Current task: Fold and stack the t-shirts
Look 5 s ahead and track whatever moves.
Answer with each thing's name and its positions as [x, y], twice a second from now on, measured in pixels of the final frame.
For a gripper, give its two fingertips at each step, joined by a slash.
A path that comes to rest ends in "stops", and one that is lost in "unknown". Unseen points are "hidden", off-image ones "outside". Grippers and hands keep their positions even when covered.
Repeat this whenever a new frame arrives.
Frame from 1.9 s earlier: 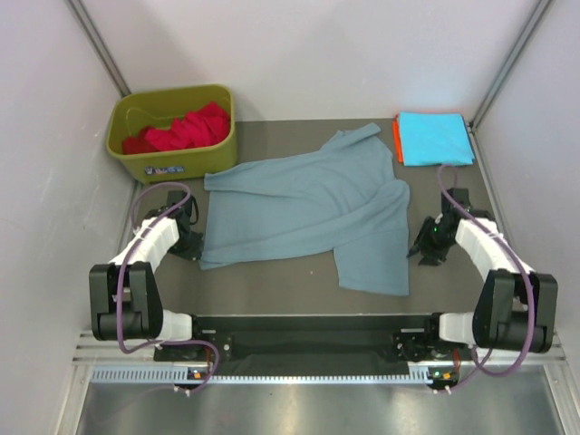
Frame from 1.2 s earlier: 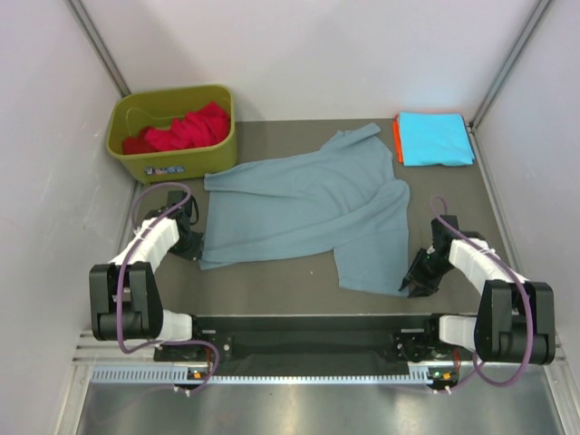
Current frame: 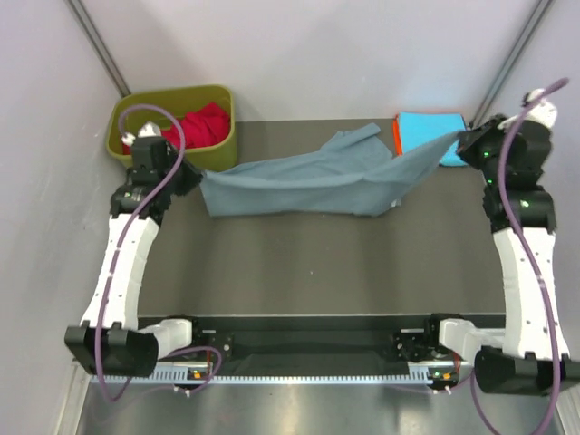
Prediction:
grey-blue t-shirt: [328, 178] [351, 197] [359, 215] [339, 233] [340, 252] [340, 256] [338, 262] [336, 266] stops
robot's left gripper: [203, 174]/[203, 174] [163, 95]/[163, 95] [93, 62]/[93, 62] [211, 104]/[211, 104] [245, 152]/[245, 152] [242, 149]/[242, 149] [240, 174]/[240, 174] [233, 187]/[233, 187] [230, 193]/[230, 193] stops
robot's right gripper: [463, 133]/[463, 133] outside outside [510, 64]/[510, 64] [442, 123]/[442, 123] [442, 153]/[442, 153] [435, 203]/[435, 203] [431, 222]/[431, 222] [429, 240]/[429, 240] [432, 241]/[432, 241] [436, 241]/[436, 241]

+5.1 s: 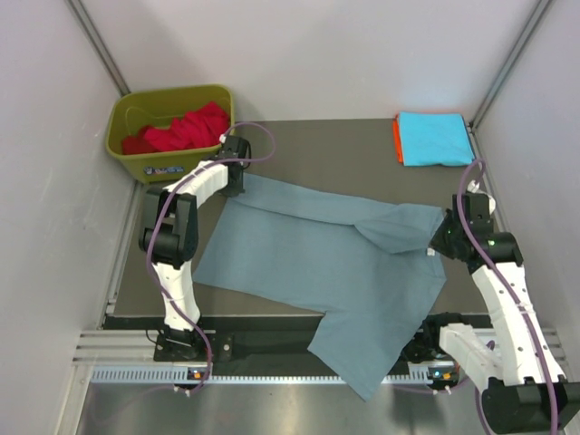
robot's left gripper: [229, 196]/[229, 196] [229, 196]/[229, 196] [229, 197]/[229, 197] [223, 206]/[230, 206] [216, 191]/[224, 191] [238, 192]/[244, 192] [245, 180]/[248, 180] [257, 200]/[260, 200] [314, 225]/[319, 225] [288, 211]/[291, 211] [283, 210]/[286, 210]
robot's right gripper: [436, 243]/[436, 243] [434, 254]/[434, 254] [432, 258]/[432, 258] [432, 258]/[432, 258] [430, 260]/[430, 260] [425, 274]/[425, 274] [413, 241]/[436, 255] [434, 213]/[447, 222] [390, 241]/[410, 247] [374, 260]/[379, 260] [377, 265]/[382, 265]

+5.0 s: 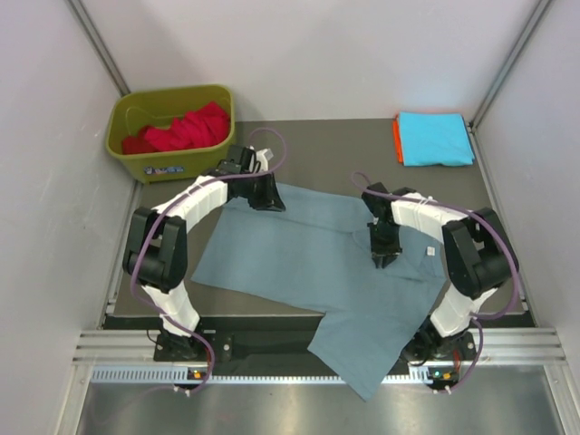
robot's right gripper: [379, 265]/[384, 265] [396, 236]/[404, 235] [388, 231]/[397, 229] [378, 256]/[379, 256] [397, 236]/[399, 235] [386, 237]/[397, 235] [386, 255]/[396, 253] [396, 224]/[397, 224] [393, 215]/[404, 213] [389, 234]/[402, 237] [392, 227]/[399, 232]

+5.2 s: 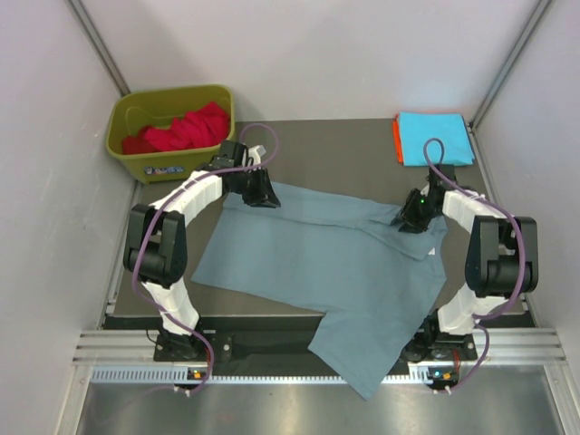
robot's left gripper: [276, 206]/[280, 205] [277, 206]/[280, 205] [277, 206]/[280, 205] [276, 217]/[279, 216] [285, 224]/[290, 222] [334, 255]/[341, 254] [340, 258]/[347, 258] [344, 259]/[351, 258] [350, 261]/[351, 261] [350, 262]/[350, 262] [346, 265]/[346, 265]
robot's right gripper: [393, 224]/[400, 229] [391, 219]/[394, 221] [385, 237]/[385, 237] [370, 246]/[370, 246] [353, 249]/[361, 260] [399, 257]/[412, 267] [405, 284]/[416, 293] [405, 284]/[412, 290] [405, 288]/[407, 290] [407, 290]/[407, 290] [407, 295]/[407, 295]

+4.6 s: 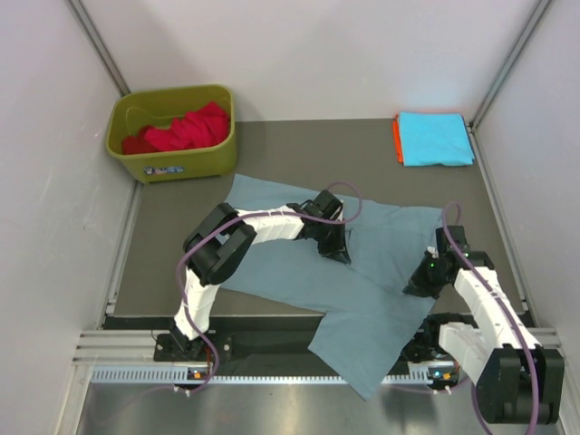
robot's left gripper: [349, 262]/[349, 262] [345, 265]/[345, 265] [344, 265]/[344, 265] [342, 265]/[342, 265] [340, 264]/[340, 264] [331, 254]/[337, 254] [275, 194]/[280, 194] [262, 194]/[266, 193] [260, 187]/[264, 186] [259, 186]/[263, 185] [262, 197]/[265, 196]
robot's right gripper: [407, 291]/[407, 291] [407, 295]/[407, 295] [404, 298]/[404, 298] [401, 301]/[401, 301] [397, 303]/[397, 303] [407, 256]/[426, 272] [436, 214]/[455, 226] [440, 219]/[449, 225] [445, 222]/[445, 222] [449, 221]/[454, 223] [450, 217]/[459, 221]

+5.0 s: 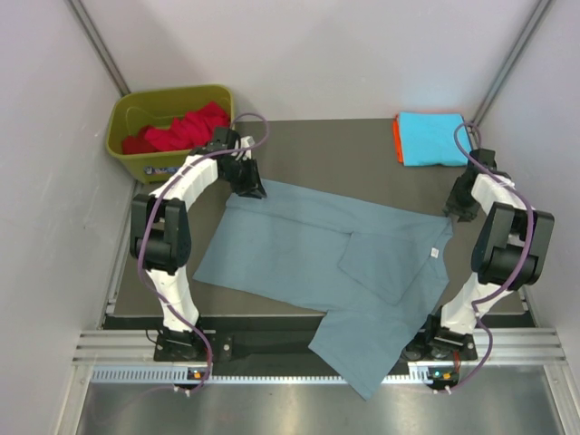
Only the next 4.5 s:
grey-blue t-shirt: [336, 269] [336, 269] [336, 269] [336, 269] [336, 269] [336, 269] [346, 262] [362, 248] [368, 241] [368, 241]
robot's left gripper: [262, 197]/[265, 196] [256, 186]/[263, 184] [265, 169]/[273, 168] [270, 188]/[278, 187] [268, 187]/[276, 185] [259, 186]/[268, 185] [259, 185]/[268, 183] [259, 196]/[268, 194] [261, 201]/[270, 199] [251, 225]/[260, 222]
robot's right gripper: [450, 216]/[459, 220] [446, 222]/[456, 226] [446, 224]/[460, 231] [446, 223]/[462, 230] [445, 225]/[454, 229] [447, 223]/[449, 224] [450, 213]/[450, 213] [455, 178]/[455, 178] [456, 173]/[464, 176] [474, 184]/[496, 195]

